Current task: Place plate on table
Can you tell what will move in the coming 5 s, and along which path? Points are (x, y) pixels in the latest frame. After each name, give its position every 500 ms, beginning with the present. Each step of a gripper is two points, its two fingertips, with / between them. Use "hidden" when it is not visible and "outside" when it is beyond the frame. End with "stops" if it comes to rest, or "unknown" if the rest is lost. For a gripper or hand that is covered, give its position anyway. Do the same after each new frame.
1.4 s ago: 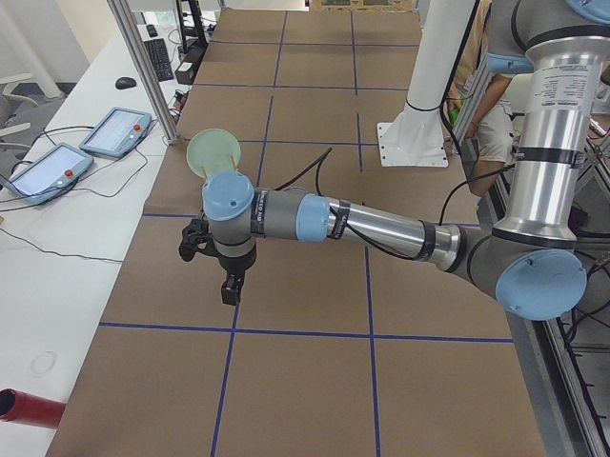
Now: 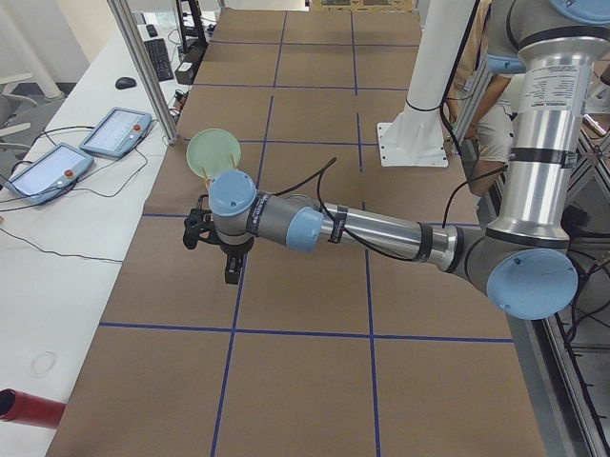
pale green plate: (213, 153) (213, 154) (213, 155) (213, 156) (213, 156) (213, 154) (214, 133) (221, 118) (253, 131) (285, 144) (313, 157)
wooden dish rack: (232, 199) (232, 199) (232, 199) (232, 199) (232, 199) (232, 199) (239, 194) (245, 190) stops
black robot gripper: (231, 284)/(234, 277) (230, 236)/(232, 230) (230, 189)/(230, 183) (229, 153)/(227, 147) (227, 149)/(225, 144) (225, 144)/(223, 138) (228, 122)/(225, 117) (234, 106)/(232, 101) (258, 117)/(257, 113) (282, 128)/(283, 124) (304, 140)/(306, 136)

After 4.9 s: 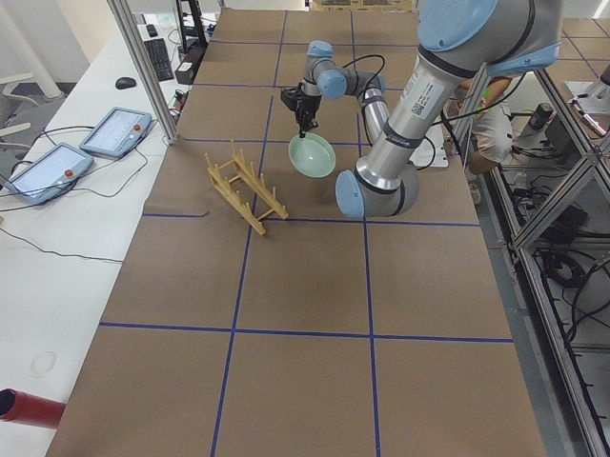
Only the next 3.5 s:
pale green plate: (312, 155) (319, 167) (321, 170) stops
black robot gripper: (302, 137)/(304, 133) (311, 151)/(313, 147) (266, 175)/(266, 170) (216, 200)/(213, 194) (194, 226)/(192, 220) (207, 255)/(207, 249) (219, 284)/(223, 278) (235, 316)/(238, 308)

